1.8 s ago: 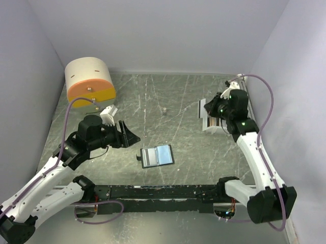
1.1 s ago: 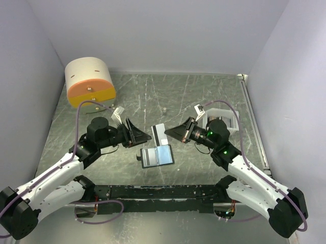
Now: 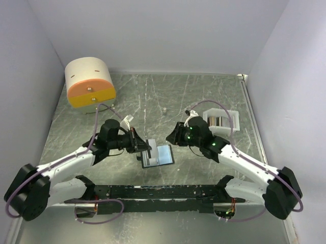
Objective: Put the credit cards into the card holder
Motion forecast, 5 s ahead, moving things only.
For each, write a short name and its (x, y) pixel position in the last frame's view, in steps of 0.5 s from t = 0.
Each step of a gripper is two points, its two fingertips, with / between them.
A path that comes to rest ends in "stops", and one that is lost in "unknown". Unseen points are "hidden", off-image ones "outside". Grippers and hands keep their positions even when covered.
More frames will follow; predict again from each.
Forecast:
grey credit card with black stripe: (151, 148) (152, 154) (153, 158) (154, 159) (155, 158) (155, 157) (156, 156) (154, 155) (152, 154) stops
black folding card holder: (157, 156) (157, 156) (157, 156) (156, 157) (156, 157) (156, 157) (156, 157) (154, 155) (151, 154) (148, 153) (148, 152)
robot's left gripper: (151, 148)/(151, 148) (151, 154)/(151, 154) (153, 159)/(153, 159) (154, 158)/(154, 158) (154, 157)/(154, 157) (154, 157)/(154, 157) (155, 155)/(155, 155) (156, 155)/(156, 155) (153, 154)/(156, 153) (147, 150)/(152, 149) (150, 149)/(151, 149)
robot's right gripper: (167, 138)/(171, 139) (170, 151)/(176, 151) (170, 153)/(172, 153) (171, 154)/(172, 154) (171, 154)/(172, 154) (171, 155)/(172, 155) (171, 155)/(172, 155) (170, 154)/(171, 154) (170, 156)/(170, 156) (171, 157)/(171, 157) (167, 156)/(168, 156)

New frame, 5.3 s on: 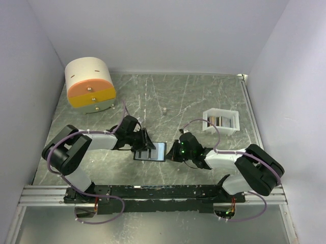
grey credit card with black stripe: (153, 152) (147, 150) (145, 150) (144, 149) (145, 150) (151, 151) (156, 153) (162, 155) (162, 156) stops
black folding card holder: (150, 151) (144, 149) (142, 149) (141, 149) (141, 149) (144, 150) (149, 154) (155, 158) (156, 158) stops
robot's left gripper: (151, 150)/(155, 148) (144, 147)/(151, 145) (138, 146)/(147, 144) (137, 143)/(144, 143) (140, 147)/(143, 147) (148, 149)/(149, 149) (156, 155)/(158, 154) (150, 151)/(158, 150) (133, 163)/(143, 162) (138, 162)/(139, 162) (141, 160)/(141, 160)
robot's right gripper: (165, 157)/(166, 157) (164, 156)/(165, 156) (164, 155)/(165, 155) (164, 155)/(165, 155) (163, 156)/(164, 157) (157, 154)/(159, 155) (163, 155)/(168, 156) (165, 153)/(172, 154) (165, 154)/(174, 155) (163, 155)/(172, 157) (165, 152)/(174, 154)

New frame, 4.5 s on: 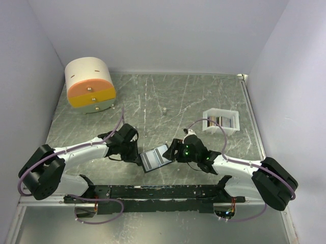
grey credit card with black stripe: (162, 156) (164, 155) (166, 155) (168, 155) (167, 155) (167, 154) (167, 154) (170, 154) stops
black folding card holder: (156, 158) (158, 157) (160, 157) (162, 156) stops
robot's left gripper: (138, 162)/(140, 161) (140, 160)/(140, 160) (142, 161)/(142, 161) (144, 159)/(144, 159) (143, 160)/(144, 160) (144, 160)/(144, 160) (145, 158)/(145, 158) stops
robot's right gripper: (163, 155)/(172, 156) (164, 152)/(173, 154) (167, 153)/(177, 155) (169, 152)/(180, 153) (167, 154)/(178, 155) (170, 152)/(181, 153) (167, 153)/(177, 154) (162, 149)/(170, 151) (168, 148)/(179, 150) (172, 152)/(184, 154) (169, 153)/(179, 156)

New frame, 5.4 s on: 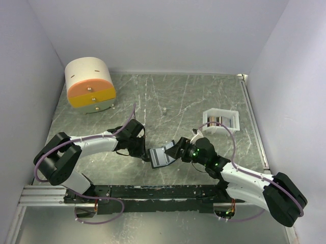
robot's left gripper: (147, 158)/(147, 158) (150, 159)/(150, 159) (150, 158)/(151, 158) (152, 157)/(153, 157) (153, 158)/(155, 158) (153, 156)/(157, 156) (154, 154)/(157, 153) stops
robot's right gripper: (165, 151)/(174, 154) (159, 153)/(167, 155) (159, 151)/(163, 152) (158, 156)/(161, 156) (157, 155)/(159, 155) (157, 155)/(159, 155) (158, 155)/(161, 155) (155, 156)/(158, 156) (150, 158)/(154, 157) stops

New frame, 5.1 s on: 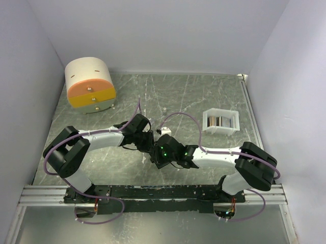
robot's right gripper: (152, 158)/(154, 157) (152, 158)/(154, 157) (152, 157)/(153, 156) (154, 154)/(155, 154) (156, 155)/(156, 154) stops

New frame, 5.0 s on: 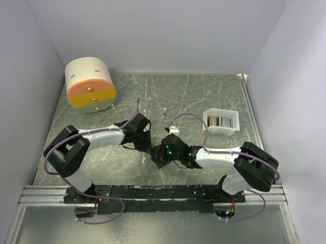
robot's left gripper: (151, 152)/(152, 152) (151, 152)/(152, 152) (151, 152)/(153, 152) (151, 152)/(153, 152) (151, 152)/(153, 152) (151, 152)/(153, 152) (151, 152)/(153, 152) (151, 152)/(153, 152) (151, 152)/(153, 151) (155, 154)/(155, 154) (157, 156)/(157, 156)

